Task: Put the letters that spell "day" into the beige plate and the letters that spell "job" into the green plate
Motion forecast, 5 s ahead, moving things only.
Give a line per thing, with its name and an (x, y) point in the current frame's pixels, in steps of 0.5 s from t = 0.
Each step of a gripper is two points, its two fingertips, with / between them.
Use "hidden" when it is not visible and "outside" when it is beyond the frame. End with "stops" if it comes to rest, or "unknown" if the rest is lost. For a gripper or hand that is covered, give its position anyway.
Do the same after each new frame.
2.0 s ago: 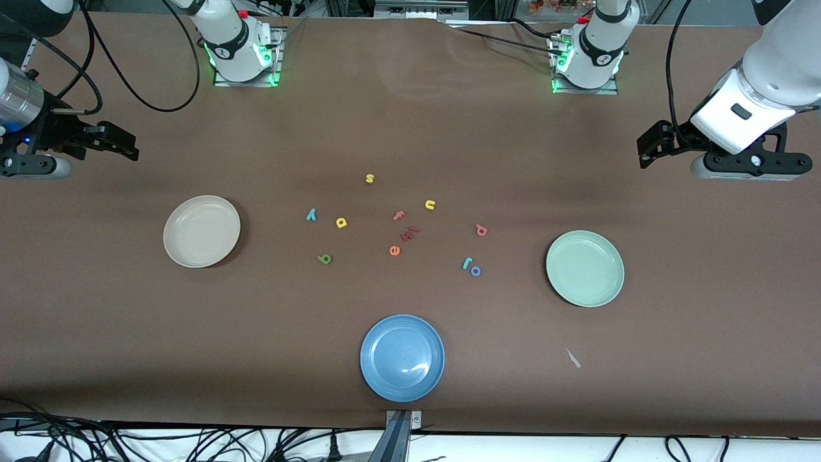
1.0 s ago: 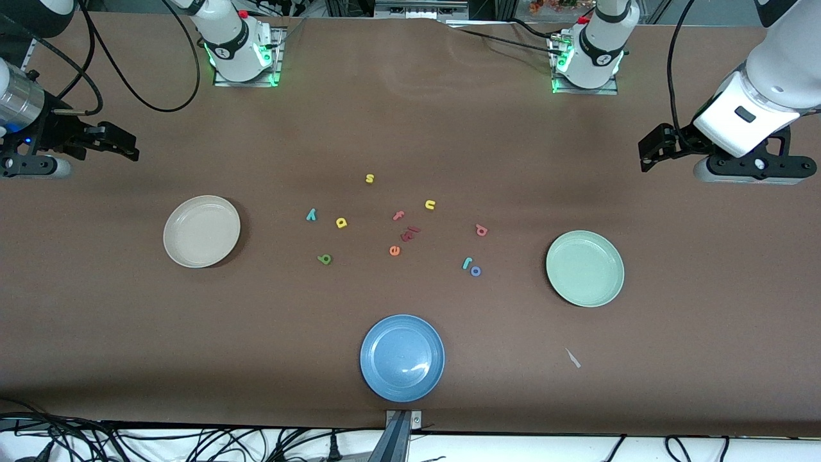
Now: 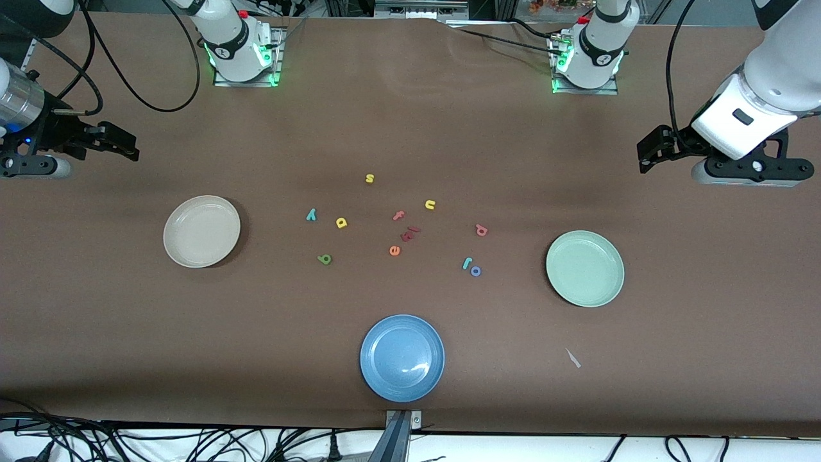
robot's right gripper: (87, 156)/(136, 157) (88, 156)/(136, 157) (88, 156)/(136, 157) (88, 156)/(136, 157) (88, 156)/(136, 157) (88, 156)/(136, 157) (88, 156)/(136, 157) (88, 156)/(136, 157) (92, 154)/(139, 155) (106, 158)/(153, 157) (121, 157)/(167, 156)

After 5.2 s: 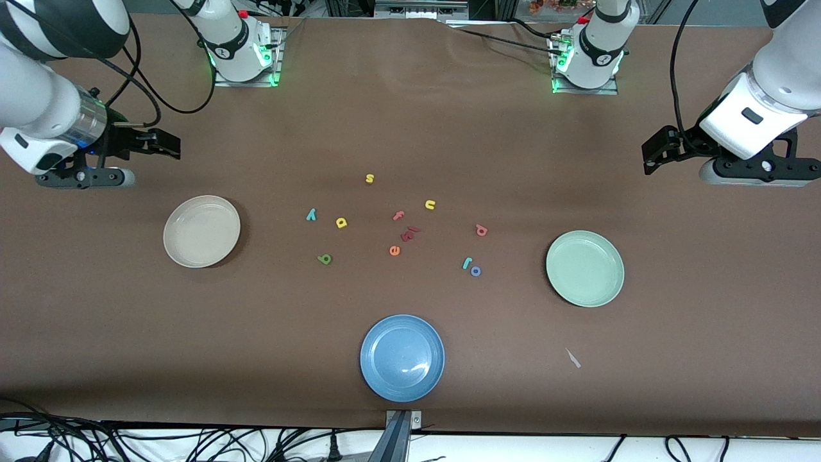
robot's left gripper: (647, 169)/(701, 171) (645, 176)/(698, 178) (624, 198)/(675, 202) (601, 191)/(652, 199) (606, 205)/(655, 210) (551, 235)/(590, 241) (489, 238)/(525, 245) (464, 246)/(494, 253) (458, 257)/(481, 264) (457, 258)/(474, 263) (459, 256)/(474, 261)
robot's right gripper: (130, 156)/(176, 155) (155, 153)/(201, 156) (202, 162)/(244, 168) (245, 184)/(282, 189) (280, 197)/(313, 202) (292, 208)/(323, 212) (298, 213)/(325, 216) (298, 217)/(319, 218) (302, 219)/(313, 220) stops

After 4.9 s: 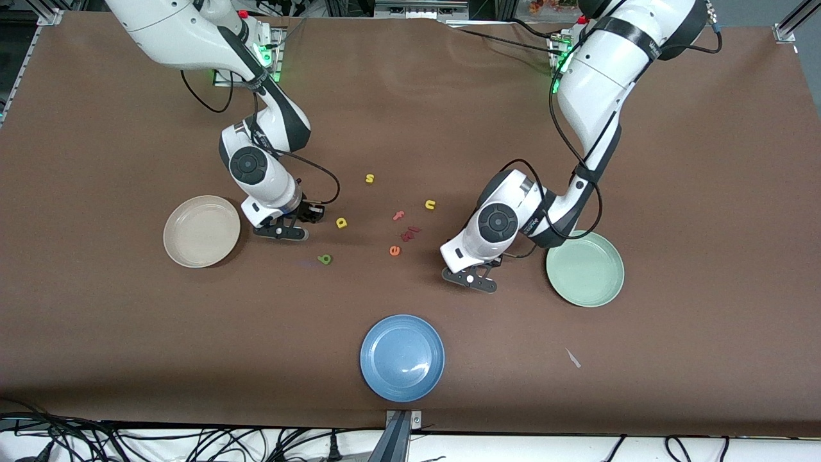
robot's left gripper: (459, 257)/(474, 261) (462, 258)/(473, 261) (466, 259)/(471, 260) (485, 253)/(489, 254) (523, 265)/(528, 266) (561, 271)/(566, 272) (572, 266)/(577, 267) (558, 265)/(583, 272) (510, 253)/(543, 268) (474, 254)/(504, 271) (464, 265)/(489, 280)
robot's right gripper: (304, 220)/(312, 220) (301, 223)/(310, 224) (257, 229)/(267, 229) (206, 228)/(216, 226) (197, 229)/(215, 225) (207, 231)/(241, 225) (242, 225)/(276, 224) (276, 218)/(310, 220) (304, 218)/(336, 222) (319, 223)/(351, 227) (325, 223)/(353, 226)

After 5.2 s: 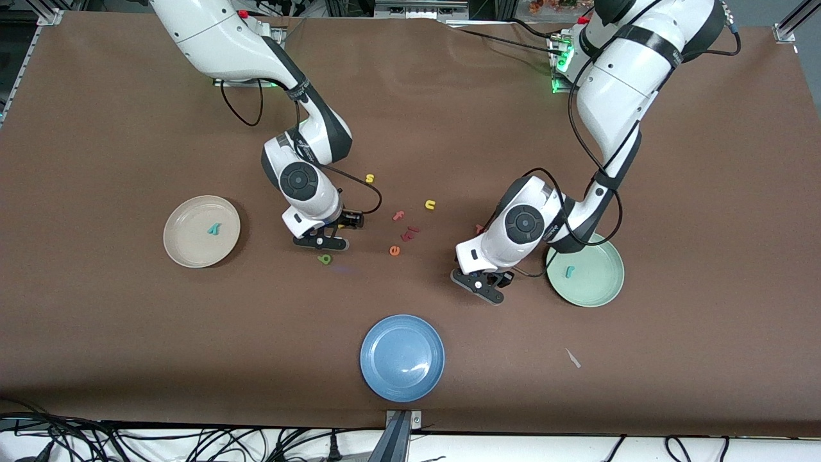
robot's left gripper: (464, 267)/(486, 280) (465, 269)/(478, 278) (467, 271)/(475, 276) (487, 279)/(495, 284) (546, 275)/(554, 280) (586, 265)/(594, 270) (572, 257)/(594, 273) (534, 244)/(567, 261) (482, 226)/(516, 229) (471, 228)/(503, 219) (465, 232)/(491, 213)
robot's right gripper: (327, 223)/(354, 226) (331, 224)/(351, 226) (333, 224)/(349, 226) (334, 224)/(348, 226) (335, 225)/(346, 226) (335, 225)/(346, 226) (331, 229)/(341, 230) (300, 230)/(311, 231) (255, 227)/(267, 226) (208, 221)/(220, 219) (192, 223)/(219, 216)

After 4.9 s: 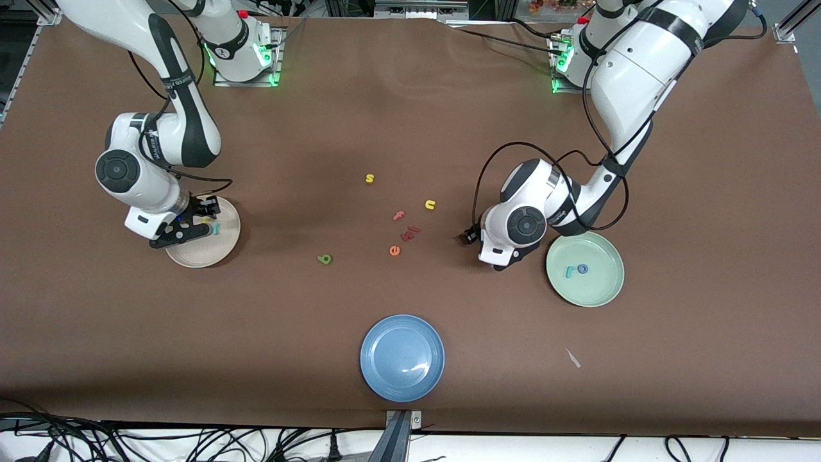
robot's left gripper: (467, 232)/(495, 215) (466, 234)/(490, 214) (469, 235)/(485, 221) (476, 234)/(483, 228) (489, 238)/(496, 231) (528, 244)/(535, 239) (559, 253)/(567, 249) (567, 254)/(575, 249) (564, 257)/(587, 245) (577, 250)/(612, 237) (581, 253)/(617, 241)
robot's right gripper: (192, 222)/(212, 217) (216, 225)/(251, 218) (263, 233)/(298, 230) (288, 239)/(321, 233) (291, 249)/(322, 233) (298, 257)/(326, 238) (304, 261)/(330, 242) (310, 260)/(329, 246) (314, 259)/(330, 247) stops

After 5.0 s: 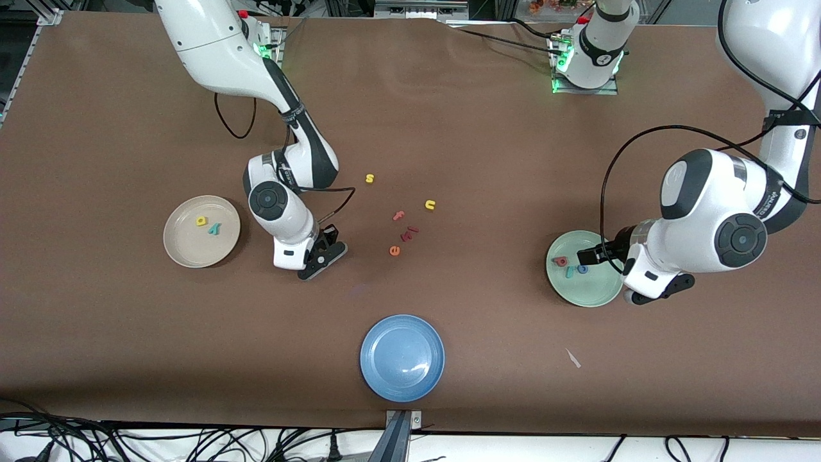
robot's left gripper: (581, 253)/(617, 242) (597, 253)/(636, 247) (642, 225)/(691, 230) (652, 168)/(706, 173) (641, 166)/(691, 171) (664, 161)/(716, 164) (662, 153)/(714, 157) (661, 153)/(713, 157) (660, 150)/(712, 154) (658, 145)/(710, 149) (667, 145)/(719, 149)
robot's right gripper: (318, 258)/(327, 252) (319, 258)/(325, 253) (320, 257)/(323, 255) (320, 257)/(323, 255) (321, 252)/(324, 250) (297, 242)/(300, 240) (233, 225)/(236, 223) (191, 225)/(199, 222) (181, 236)/(213, 223) (218, 224)/(254, 216) (222, 213)/(259, 209)

